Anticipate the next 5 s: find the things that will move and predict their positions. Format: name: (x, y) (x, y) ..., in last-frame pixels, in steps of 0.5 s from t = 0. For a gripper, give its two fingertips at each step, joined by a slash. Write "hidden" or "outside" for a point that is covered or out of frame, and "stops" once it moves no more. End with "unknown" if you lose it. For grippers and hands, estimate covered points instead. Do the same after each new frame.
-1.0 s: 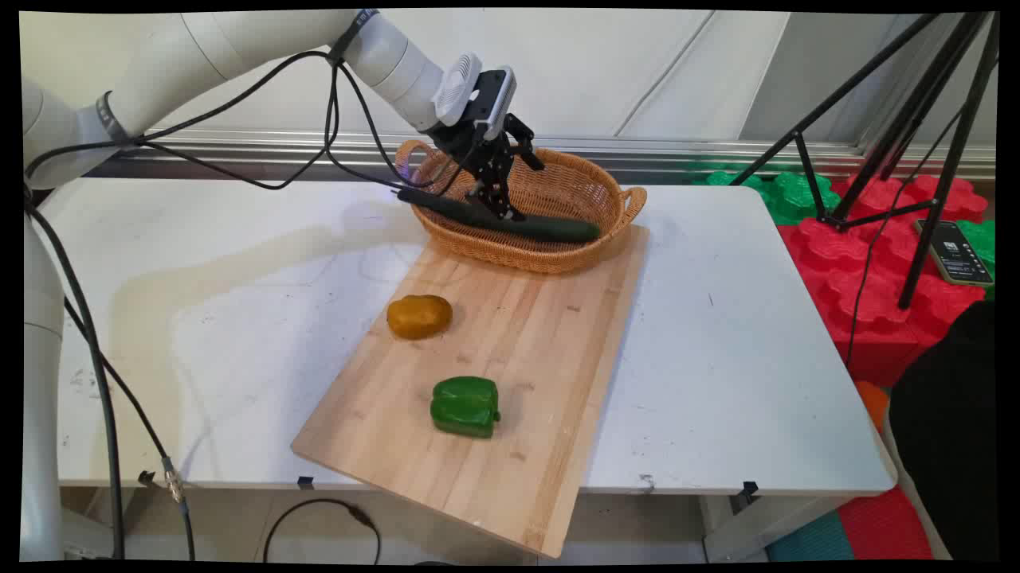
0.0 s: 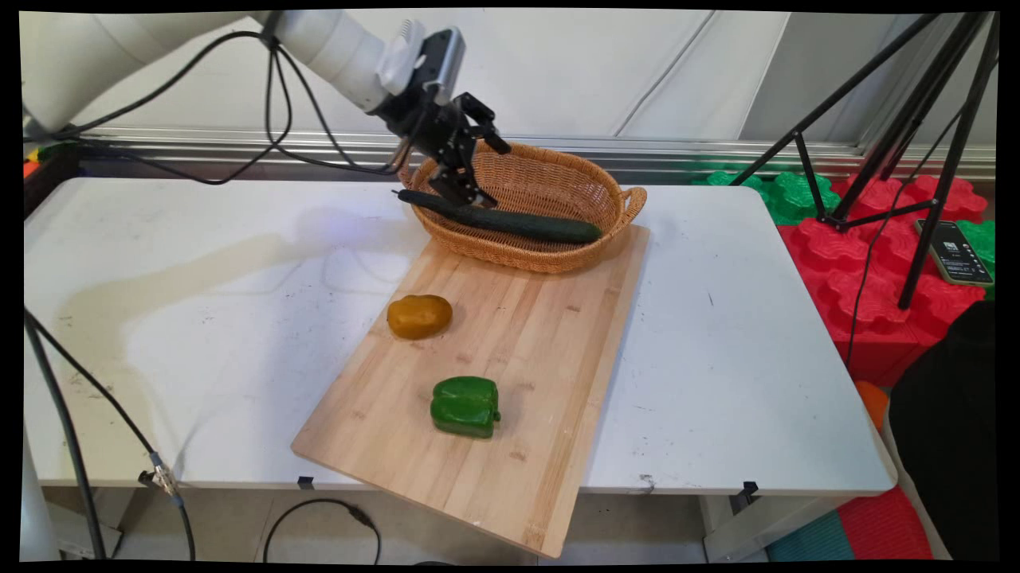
brown potato: (419, 317) (419, 317) (419, 317) (419, 317) (419, 317) (419, 317) (419, 317) (416, 303) (412, 288) (408, 270) (410, 208)
black robot gripper: (492, 204)/(507, 151) (457, 222)/(470, 168) (422, 240)/(432, 184) (408, 264)/(415, 210) (408, 294)/(411, 243) (408, 323)/(407, 275) (411, 333)/(411, 287) (409, 322)/(407, 279) (407, 308)/(402, 269) (405, 290)/(397, 256) (410, 227)/(399, 197)

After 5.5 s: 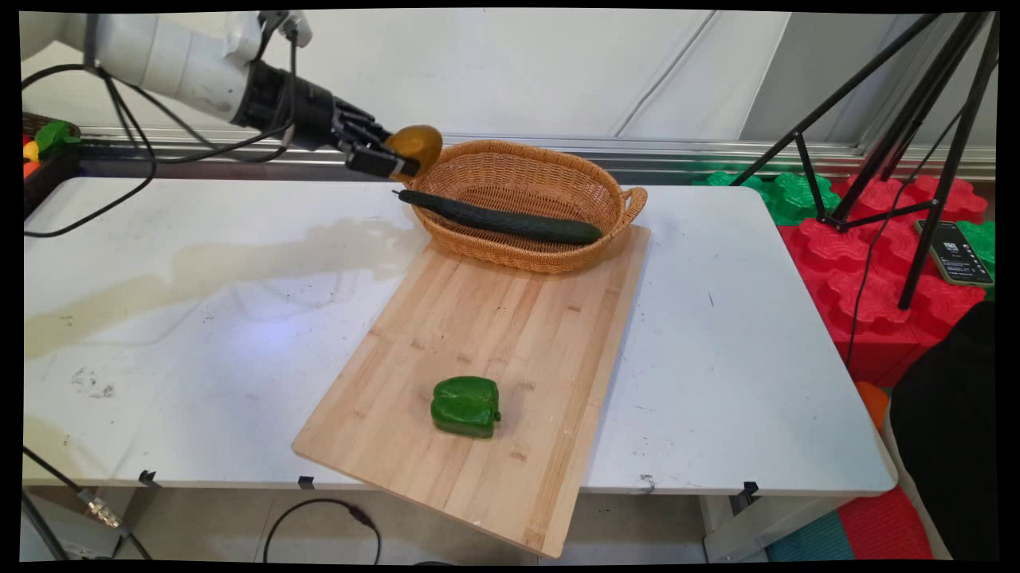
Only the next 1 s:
brown potato: (411, 150) (432, 158) (454, 167)
black robot gripper: (414, 169)/(400, 142) (438, 175)/(425, 148) (461, 181)/(449, 154)

